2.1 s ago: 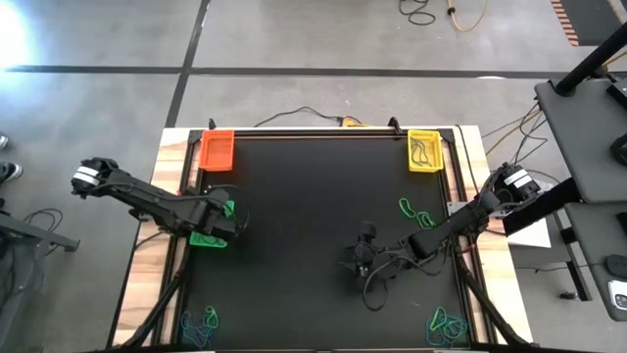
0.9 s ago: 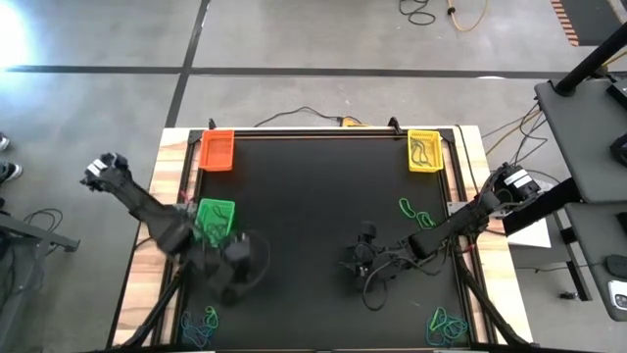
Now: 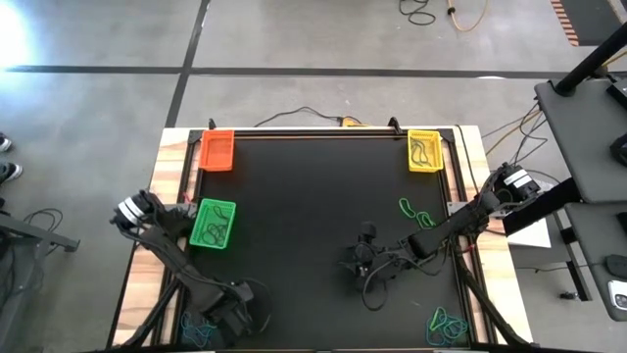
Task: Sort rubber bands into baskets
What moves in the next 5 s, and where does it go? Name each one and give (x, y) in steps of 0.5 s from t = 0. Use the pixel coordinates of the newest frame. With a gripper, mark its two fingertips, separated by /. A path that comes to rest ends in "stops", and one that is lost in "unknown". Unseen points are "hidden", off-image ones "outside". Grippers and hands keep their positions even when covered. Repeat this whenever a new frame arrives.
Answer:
left gripper: (210, 322)/(220, 313) (212, 320)/(216, 316) (212, 318)/(216, 315) (218, 309)/(221, 306) (219, 286)/(222, 283) (217, 260)/(220, 257) (216, 247)/(218, 244) (214, 234)/(217, 232) (214, 227)/(217, 224) (211, 229)/(220, 221) (211, 230)/(221, 220)

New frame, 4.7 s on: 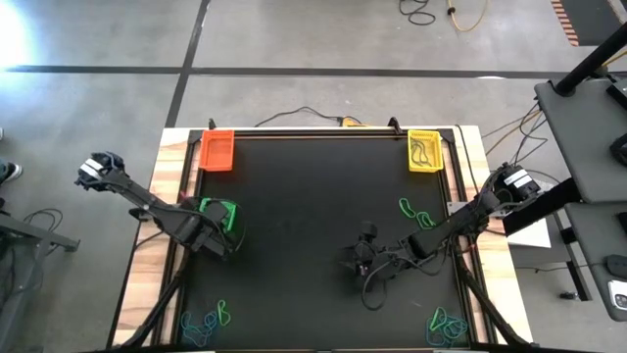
left gripper: (211, 230)/(221, 220) (211, 230)/(221, 220) (207, 271)/(219, 261) (203, 313)/(216, 304) (202, 322)/(214, 313) (203, 318)/(213, 311) stops

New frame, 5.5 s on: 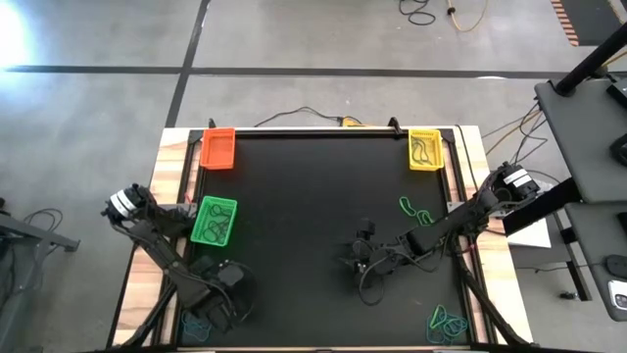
left gripper: (205, 315)/(216, 309) (201, 315)/(212, 315) (201, 316)/(209, 318) (203, 318)/(207, 319) (211, 307)/(215, 308) (213, 304)/(217, 305) (210, 307)/(214, 308) (208, 309)/(212, 310) (210, 309)/(214, 310) (215, 307)/(218, 308) (221, 272)/(225, 271)

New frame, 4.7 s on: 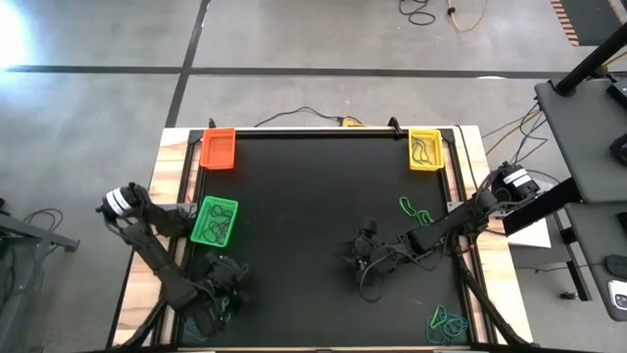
left gripper: (220, 299)/(224, 299) (221, 254)/(225, 253) (207, 229)/(211, 227) (212, 227)/(216, 224) (217, 226)/(219, 219) (219, 226)/(222, 212) (221, 226)/(223, 210) (244, 237)/(251, 218) (277, 269)/(288, 248) (306, 294)/(317, 272) (316, 296)/(327, 273)
right gripper: (341, 257)/(347, 242) (341, 257)/(347, 242) (344, 256)/(349, 241) (341, 256)/(346, 241) (340, 258)/(343, 242) (341, 263)/(342, 246) (348, 260)/(349, 243) (374, 238)/(374, 221) (394, 220)/(393, 204) (403, 214)/(401, 201) (404, 211)/(403, 204)

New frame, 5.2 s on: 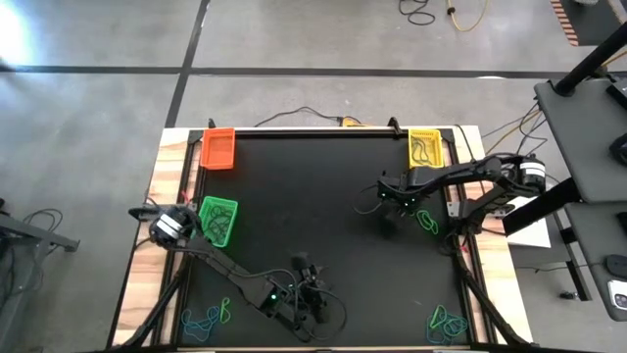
green rubber band: (407, 207) hidden hidden hidden hidden (319, 183) hidden hidden (319, 183) (321, 185) hidden
left gripper: (318, 296)/(329, 272) (315, 296)/(327, 272) (311, 294)/(322, 271) (306, 291)/(316, 269) (294, 275)/(301, 256) (303, 245)/(307, 225) (325, 209)/(326, 186) (324, 197)/(325, 182) (320, 199)/(321, 182) (323, 193)/(323, 188) (318, 191)/(318, 188)
right gripper: (405, 210)/(404, 206) (388, 202)/(387, 198) (359, 189)/(358, 185) (325, 187)/(325, 182) (322, 193)/(322, 181) (346, 218)/(346, 201) (366, 265)/(367, 248) (362, 277)/(365, 260) (356, 279)/(360, 263) (350, 276)/(354, 258) (349, 276)/(353, 258)

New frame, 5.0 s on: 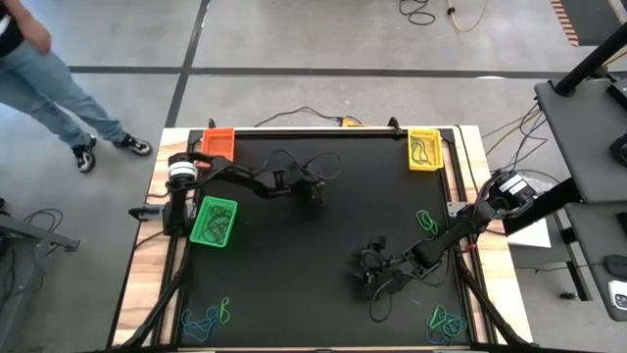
left gripper: (318, 191)/(318, 188) (276, 172)/(275, 169) (233, 148)/(231, 145) (223, 152)/(221, 149) (223, 159)/(215, 150) (227, 152)/(219, 142) (258, 184)/(253, 164) (283, 239)/(282, 217) (299, 275)/(299, 255) (304, 276)/(304, 257) (305, 276)/(305, 256)
right gripper: (349, 276)/(353, 258) (347, 274)/(352, 257) (347, 274)/(352, 256) (346, 271)/(351, 254) (347, 271)/(352, 254) (344, 268)/(350, 251) (343, 258)/(350, 242) (369, 274)/(368, 255) (396, 288)/(389, 267) (403, 291)/(395, 271) (404, 289)/(395, 270)

